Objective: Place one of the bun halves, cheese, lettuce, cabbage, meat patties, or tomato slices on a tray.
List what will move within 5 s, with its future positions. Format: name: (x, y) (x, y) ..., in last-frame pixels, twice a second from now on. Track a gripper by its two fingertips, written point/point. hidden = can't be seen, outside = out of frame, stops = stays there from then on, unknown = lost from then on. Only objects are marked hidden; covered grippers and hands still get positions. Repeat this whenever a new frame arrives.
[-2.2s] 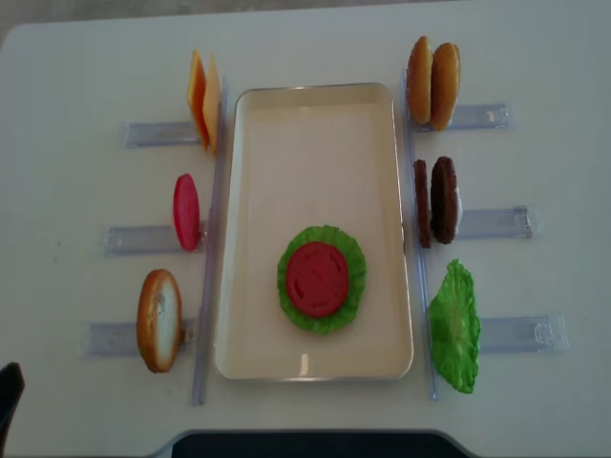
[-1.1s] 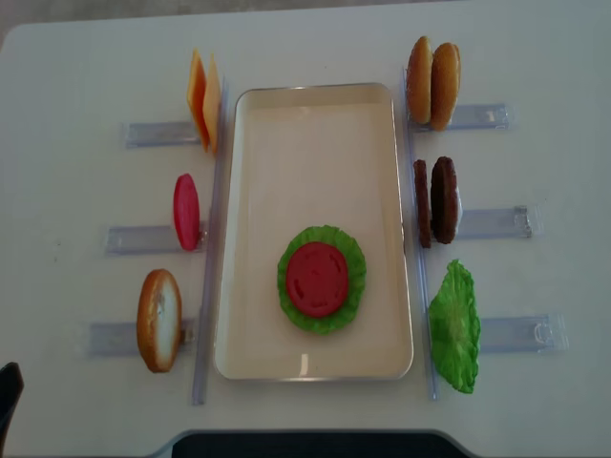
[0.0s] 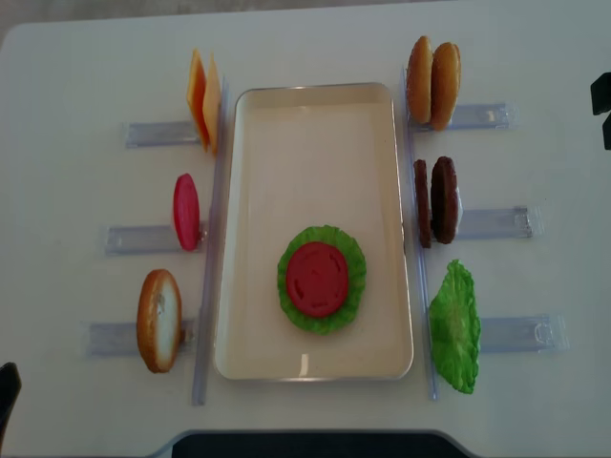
right gripper: (606, 148)/(609, 149) (547, 148)/(566, 150) (483, 143)/(509, 143) (438, 147)/(473, 144) (425, 154)/(464, 151) (418, 158)/(458, 153) (415, 167)/(453, 162) (411, 176)/(449, 170) (408, 177)/(445, 171) (405, 181)/(442, 177) (403, 192)/(439, 191)

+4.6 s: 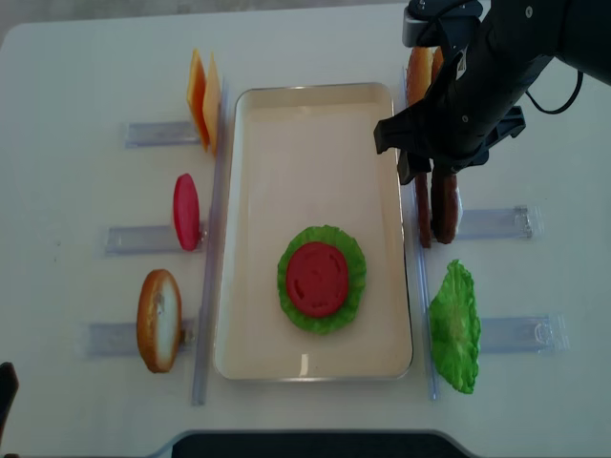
brown meat patty: (422, 203) (422, 203) (422, 203) (422, 203) (426, 200) (432, 186) (431, 189) (399, 262) (344, 325) (285, 338) (283, 302)
right gripper: (403, 184)/(440, 181) (403, 195)/(438, 195) (404, 198)/(438, 199) (402, 208)/(439, 208) (414, 200)/(437, 199) (425, 181)/(438, 180) (424, 180)/(435, 180) (390, 257)/(399, 258) (335, 326)/(338, 334) (294, 323)/(293, 330) (297, 288)/(294, 289)

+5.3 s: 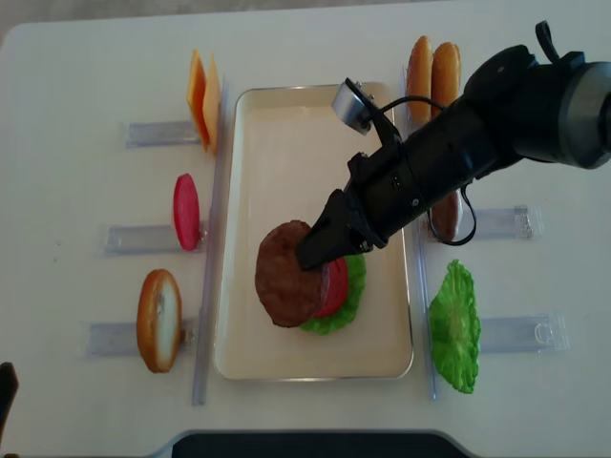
brown meat patty: (290, 274) (305, 259) (309, 275) (316, 270) (322, 265) (325, 265) stops
right gripper: (305, 263)/(302, 260) (317, 252)/(314, 248) (320, 266)/(317, 261) (326, 265)/(323, 257) (333, 263)/(328, 252) (370, 233)/(363, 220) (417, 194)/(407, 178) (448, 169)/(435, 152) outside outside outside

